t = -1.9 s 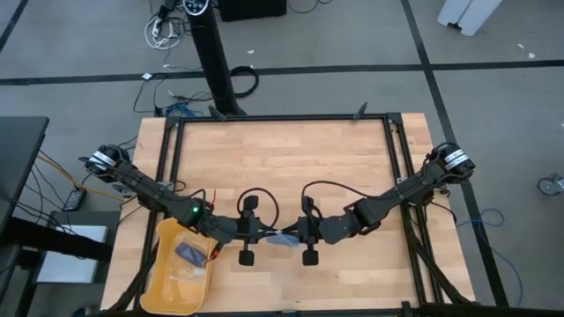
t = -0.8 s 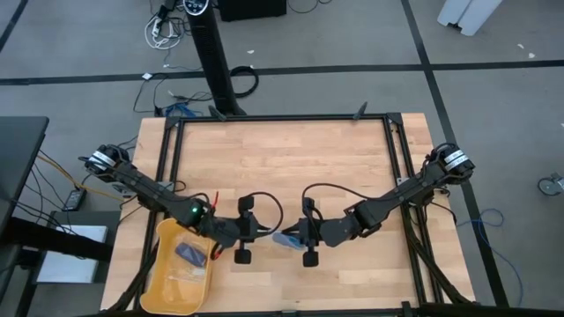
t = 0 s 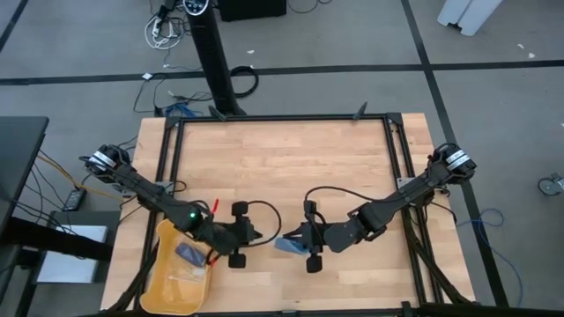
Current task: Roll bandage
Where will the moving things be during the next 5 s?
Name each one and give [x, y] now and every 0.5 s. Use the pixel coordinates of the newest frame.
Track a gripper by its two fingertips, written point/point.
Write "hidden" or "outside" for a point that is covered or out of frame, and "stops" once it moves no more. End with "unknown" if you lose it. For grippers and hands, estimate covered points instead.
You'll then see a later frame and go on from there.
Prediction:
robot's left gripper: [262, 235]/[261, 236] [267, 239]/[266, 246] [269, 241]/[268, 250] [270, 239]/[270, 246] [272, 239]/[271, 244] [273, 238]/[273, 244] [272, 237]/[272, 238] [269, 235]/[269, 237] [264, 240]/[264, 241] [260, 240]/[260, 241] [268, 237]/[268, 239]
robot's right gripper: [283, 237]/[283, 237] [284, 239]/[284, 239] [284, 239]/[284, 239] [284, 239]/[284, 239] [283, 237]/[283, 237] [287, 238]/[287, 238] [287, 238]/[287, 238] [287, 238]/[287, 238] [287, 238]/[287, 238] [291, 240]/[291, 239] [290, 248]/[289, 236]

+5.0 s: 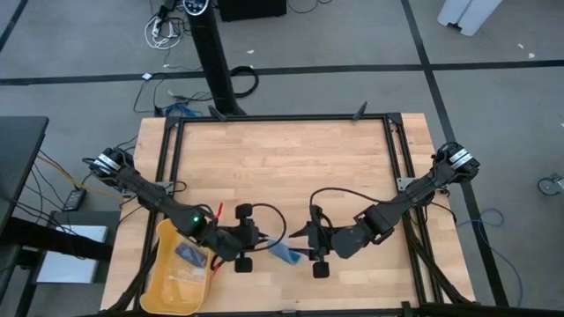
bagged bright blue bandage: [283, 251] [285, 240] [284, 240] [284, 241] [285, 241] [287, 244] [287, 245] [283, 242] [251, 246] [222, 242] [207, 252]
robot's left gripper: [268, 237]/[268, 239] [270, 235]/[270, 237] [266, 234]/[267, 236] [260, 236]/[260, 238] [255, 235]/[255, 238] [257, 236]/[257, 242] [272, 235]/[271, 247] [279, 238]/[278, 243] [246, 243]/[246, 243] [214, 237]/[214, 237] [198, 256]/[198, 256]
robot's right gripper: [290, 248]/[289, 236] [283, 235]/[283, 234] [285, 235]/[285, 235] [286, 236]/[286, 236] [287, 236]/[287, 236] [288, 237]/[288, 237] [288, 239]/[288, 239] [287, 239]/[287, 239] [289, 236]/[289, 231] stops

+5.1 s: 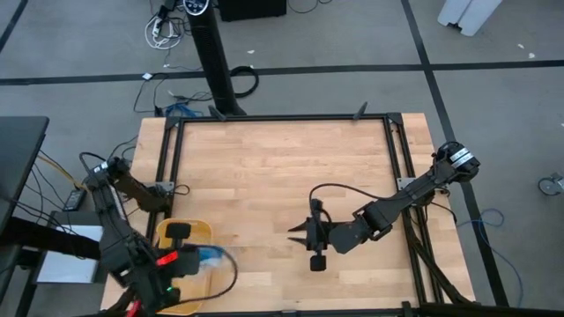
bagged bright blue bandage: [204, 255] [201, 304] [182, 315] [189, 313] [190, 312] [191, 310] [192, 307] [192, 305] [194, 301] [201, 291] [226, 255]
yellow plastic bin: [179, 267] [179, 267] [179, 267] [179, 267] [181, 268] [195, 269] [209, 271] [223, 272] [234, 266] [246, 253] [248, 250]
bagged dark blue bandage: [189, 258] [189, 258] [189, 258] [189, 258] [191, 260] [203, 262] [215, 264] [225, 265] [235, 259] [247, 246] [253, 244]
robot's left gripper: [193, 261]/[193, 261] [189, 294]/[189, 294] outside [175, 315]/[175, 315] [176, 314]/[176, 314] [177, 311]/[177, 311] [178, 310]/[178, 310] [179, 305]/[179, 305] [180, 301]/[180, 301] [182, 298]/[182, 298] [211, 252]/[211, 252]
robot's right gripper: [289, 236]/[289, 230] [256, 237]/[255, 231] [216, 224]/[217, 214] [206, 221]/[208, 211] [207, 230]/[209, 220] [209, 224]/[209, 223] [212, 225]/[212, 225] [226, 247]/[224, 244] [238, 228]/[238, 227] [263, 216]/[263, 216] [279, 212]/[279, 212]

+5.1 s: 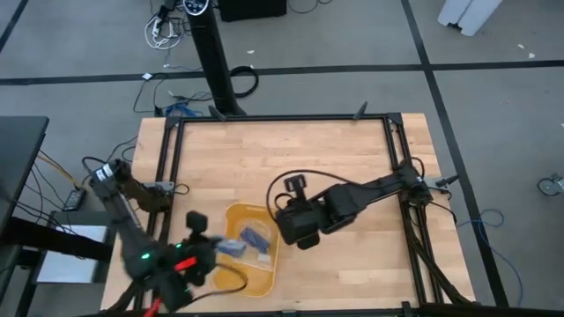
bagged bright blue bandage: [231, 247] [248, 217] [250, 230] [253, 237] [252, 240] [257, 237] [268, 221] [275, 207] stops
yellow plastic bin: [248, 249] [248, 249] [248, 249] [248, 249] [248, 249] [254, 244] [268, 227] [278, 212] stops
bagged dark blue bandage: [254, 243] [254, 244] [254, 244] [254, 244] [254, 244] [259, 239] [271, 224] [279, 210] stops
robot's left gripper: [219, 241]/[219, 241] [245, 215]/[245, 215] [246, 245]/[246, 248] [243, 254]/[241, 267] [221, 255]/[221, 255] [231, 248]/[231, 248] [246, 230]/[246, 230] [252, 216]/[252, 216] [251, 217]/[251, 218] [221, 201]/[221, 201] [215, 199]/[215, 199]
robot's right gripper: [285, 208]/[285, 208] [302, 205]/[302, 205] [309, 210]/[309, 209] [305, 227]/[304, 222] [292, 241]/[292, 241] [287, 241]/[287, 241] [292, 220]/[292, 220] [314, 193]/[314, 193] [320, 198]/[320, 198] [338, 187]/[338, 187] [353, 187]/[353, 187]

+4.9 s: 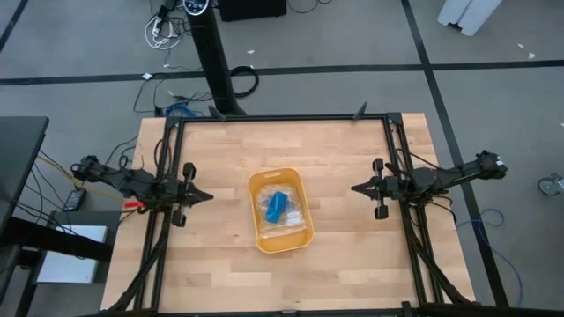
robot's left gripper: [213, 197]/[213, 197] [218, 195]/[218, 195] [221, 193]/[221, 193] [222, 187]/[222, 187] [222, 176]/[222, 176] [222, 174]/[222, 174] [221, 172]/[221, 172] stops
robot's right gripper: [350, 187]/[350, 187] [353, 184]/[353, 184] [351, 181]/[351, 181] [351, 178]/[351, 178] [349, 173]/[350, 172] stops

